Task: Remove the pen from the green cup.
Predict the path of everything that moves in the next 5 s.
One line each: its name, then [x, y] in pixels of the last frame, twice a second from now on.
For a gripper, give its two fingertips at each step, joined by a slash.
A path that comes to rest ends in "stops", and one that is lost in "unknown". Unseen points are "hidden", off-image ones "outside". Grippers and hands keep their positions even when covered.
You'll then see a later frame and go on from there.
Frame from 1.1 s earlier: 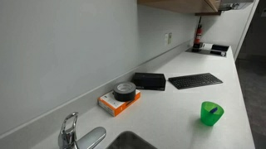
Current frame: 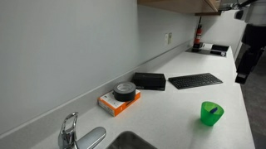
gray pen with blue cap: [210, 113] [210, 113] [210, 113] [210, 113] [210, 113] [209, 109] [212, 101] [206, 96] [183, 108] [174, 119] [173, 125]
green plastic cup: [212, 113] [212, 113] [212, 113] [212, 113] [212, 113] [205, 113] stops
gripper: [248, 70]/[240, 81] [245, 76]/[237, 87] [233, 89]/[223, 98] [222, 101]/[211, 111] [216, 109]/[210, 114] [212, 108]/[210, 110] [220, 98]/[218, 99] [214, 93]/[213, 94] [187, 108]/[186, 110] [180, 118]/[177, 120] [183, 117]/[175, 125]

